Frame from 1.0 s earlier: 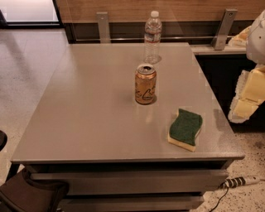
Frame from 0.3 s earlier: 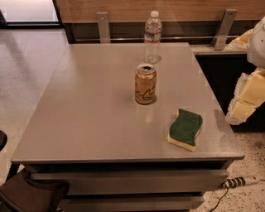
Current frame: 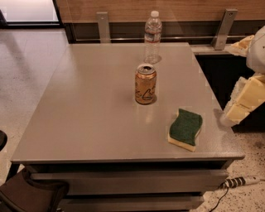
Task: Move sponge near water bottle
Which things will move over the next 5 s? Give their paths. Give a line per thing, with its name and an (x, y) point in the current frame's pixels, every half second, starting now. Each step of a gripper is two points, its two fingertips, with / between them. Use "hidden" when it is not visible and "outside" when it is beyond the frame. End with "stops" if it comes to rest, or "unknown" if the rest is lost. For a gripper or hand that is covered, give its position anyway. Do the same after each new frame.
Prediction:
robot gripper: (224, 123)/(226, 49) (215, 128)/(227, 65) (209, 134)/(225, 77) (207, 142)/(222, 87) (202, 145)/(220, 91) (201, 150)/(221, 96) (198, 152)/(219, 98) (192, 154)/(213, 101) (185, 157)/(207, 104) (181, 153)/(201, 107) (176, 142)/(192, 111)

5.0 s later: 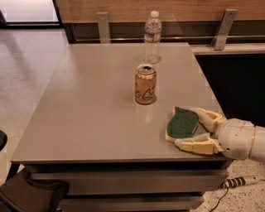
green and yellow sponge: (182, 126) (181, 126) (180, 126) (184, 119) (195, 100) (207, 80) (210, 65) (204, 55) (188, 50) (175, 53) (171, 54)
robot gripper: (176, 142)/(192, 111) (175, 142)/(190, 111) (174, 141)/(189, 110) (178, 134)/(193, 104) (189, 114)/(205, 84) (201, 94)/(216, 65) (205, 77)/(218, 52) (199, 65)/(212, 43) (182, 60)/(197, 39) (169, 61)/(184, 43) (165, 62)/(180, 44)

